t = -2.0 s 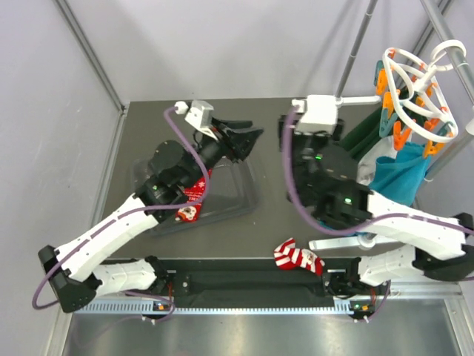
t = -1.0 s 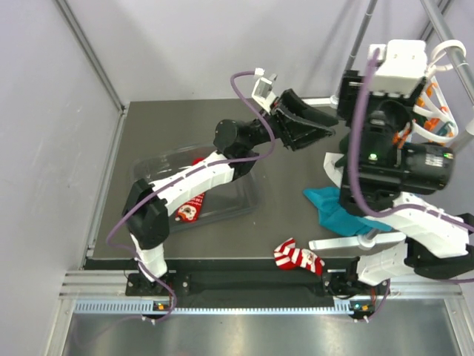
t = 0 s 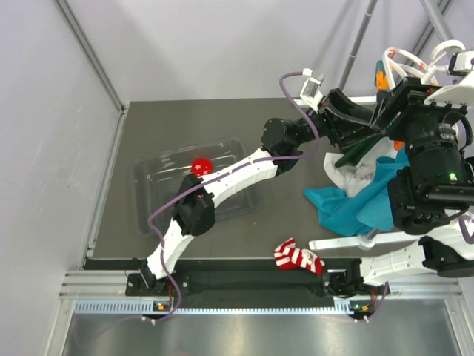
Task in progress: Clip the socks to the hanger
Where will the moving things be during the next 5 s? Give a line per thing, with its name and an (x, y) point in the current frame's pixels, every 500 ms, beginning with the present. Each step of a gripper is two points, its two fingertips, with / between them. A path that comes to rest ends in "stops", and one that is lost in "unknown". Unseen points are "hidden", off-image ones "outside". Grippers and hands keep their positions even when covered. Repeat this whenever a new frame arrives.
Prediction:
white round clip hanger: (417, 95) (418, 93) (419, 91) (420, 88) (421, 86) (418, 85) (415, 83) stops
robot's left gripper: (385, 118)/(382, 127) (394, 121)/(393, 131) (397, 124)/(397, 128) (386, 121)/(389, 124) (376, 119)/(381, 123) (370, 116)/(375, 120) (365, 116)/(370, 120) (369, 119)/(376, 126) (368, 119)/(372, 133) (366, 114)/(359, 127) (375, 116)/(366, 130)
robot's right gripper: (385, 89)/(414, 92) (385, 92)/(413, 94) (378, 100)/(404, 101) (369, 117)/(387, 118) (377, 114)/(399, 119) (370, 113)/(391, 118) (364, 114)/(386, 120) (361, 111)/(387, 117) (363, 112)/(389, 115) (364, 115)/(389, 117) (363, 116)/(387, 117)

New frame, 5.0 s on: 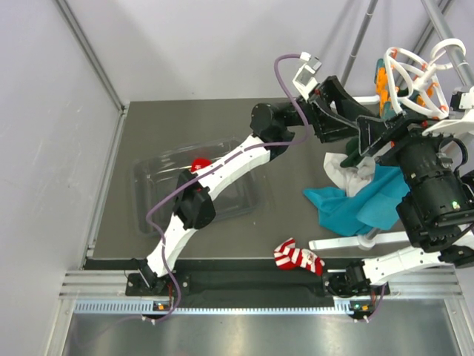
white round clip hanger: (415, 87) (416, 88) (416, 88) (419, 87) (418, 83) (414, 80) (409, 82) (402, 80) (398, 76) (395, 74) (391, 74)
robot's left gripper: (374, 116)/(365, 130) (388, 115)/(384, 128) (392, 115)/(389, 125) (395, 122)/(394, 127) (379, 108)/(381, 114) (377, 117)/(380, 122) (373, 116)/(376, 122) (359, 115)/(362, 121) (357, 113)/(360, 118) (354, 114)/(357, 119) (353, 112)/(355, 117)
robot's right gripper: (363, 116)/(388, 117) (366, 117)/(389, 119) (366, 119)/(389, 120) (366, 119)/(387, 120) (365, 121)/(384, 122) (366, 111)/(388, 116) (356, 110)/(380, 117) (344, 110)/(370, 120) (350, 117)/(376, 124) (349, 122)/(376, 130) (355, 120)/(382, 131)

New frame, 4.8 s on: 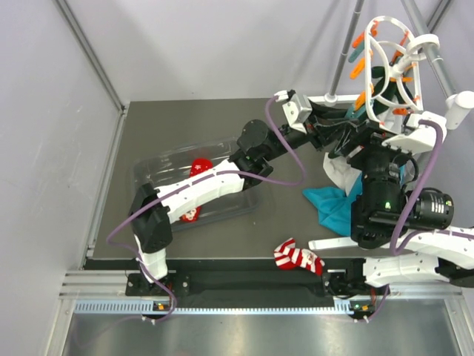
white round clip hanger: (392, 73) (390, 76) (393, 80) (397, 84) (401, 82) (402, 82) (397, 80) stops
robot's left gripper: (353, 112)/(356, 117) (355, 113)/(357, 118) (363, 122)/(365, 127) (364, 124)/(366, 130) (365, 128)/(367, 134) (365, 125)/(367, 130) (365, 124)/(367, 129) (362, 120)/(364, 126) (362, 120)/(364, 125) (346, 113)/(357, 136) (302, 165)/(308, 184)
robot's right gripper: (353, 123)/(380, 132) (356, 118)/(382, 130) (355, 113)/(375, 124) (351, 113)/(372, 123) (361, 116)/(381, 126) (356, 115)/(376, 125) (360, 117)/(381, 129) (352, 111)/(373, 123) (365, 115)/(372, 119) (376, 116)/(377, 117) (377, 117)/(378, 117)

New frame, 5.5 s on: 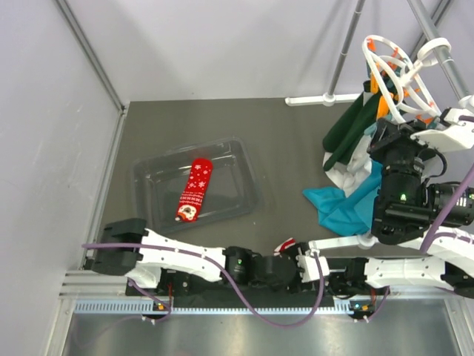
red and white striped sock: (298, 257) (298, 257) (297, 256) (296, 241) (304, 176) (324, 162) (327, 150) (329, 146) (329, 145) stops
robot's left gripper: (304, 256)/(310, 278) (302, 258)/(303, 276) (304, 263)/(304, 270) (303, 226)/(303, 226) (310, 159)/(310, 159) (328, 141)/(328, 141) (331, 131)/(331, 131) (334, 124)/(334, 124) (335, 123)/(335, 123) (337, 123)/(337, 123) (340, 124)/(340, 124)

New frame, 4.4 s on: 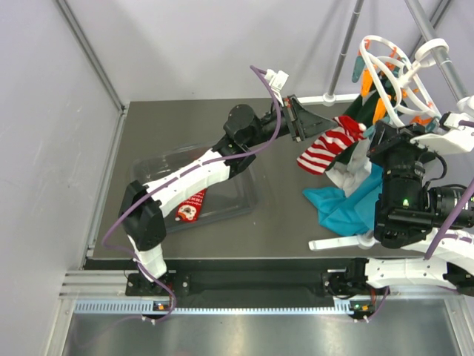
red and white striped sock: (330, 144) (332, 145) (333, 143) (331, 143) (332, 148) (335, 157) (338, 158) (353, 153) (367, 148) stops
white round clip hanger: (399, 83) (399, 83) (399, 83) (400, 85) (401, 87) (401, 87) (405, 88) (407, 90) stops
robot's left gripper: (337, 123)/(337, 123) (339, 124)/(339, 124) (344, 124)/(344, 124) (343, 128)/(343, 128) (343, 126)/(343, 126) (347, 135)/(347, 135) (350, 134)/(350, 134) (353, 136)/(353, 136) (318, 144)/(331, 150) (256, 164)/(273, 169) (237, 148)/(255, 150)
robot's right gripper: (383, 122)/(384, 123) (383, 122)/(384, 123) (383, 122)/(383, 123) (387, 123)/(388, 123) (386, 123)/(387, 123) (386, 123)/(387, 123) (381, 122)/(389, 126) (374, 119)/(401, 134) (352, 141)/(384, 149) (305, 183)/(338, 179) (279, 177)/(307, 171)

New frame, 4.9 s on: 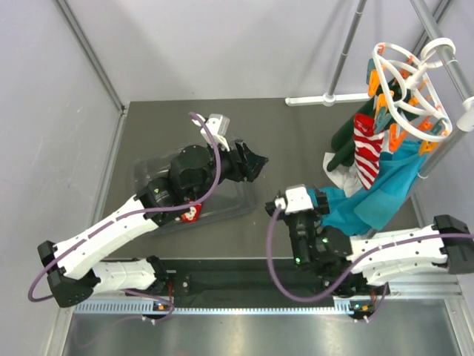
red and white striped sock: (367, 150) (367, 150) (365, 152) (364, 154) (364, 154) (365, 155) (366, 155) (367, 157) (367, 159) (369, 160) (372, 163)
robot's left gripper: (249, 154)/(266, 158) (199, 134)/(219, 134) (240, 108)/(254, 110) (330, 89)/(336, 100) (364, 79)/(375, 92) (363, 79)/(373, 88) (371, 81)/(376, 85) (370, 91)/(370, 91) (365, 101)/(368, 105) (378, 113)/(383, 124) (385, 108)/(389, 116)
robot's right gripper: (282, 189)/(312, 182) (261, 144)/(291, 135) (282, 84)/(322, 80) (330, 70)/(376, 72) (337, 76)/(379, 79) (323, 85)/(362, 86) (314, 88)/(350, 91) (317, 92)/(351, 98) (322, 98)/(353, 105) (327, 101)/(358, 107) (331, 95)/(361, 103)

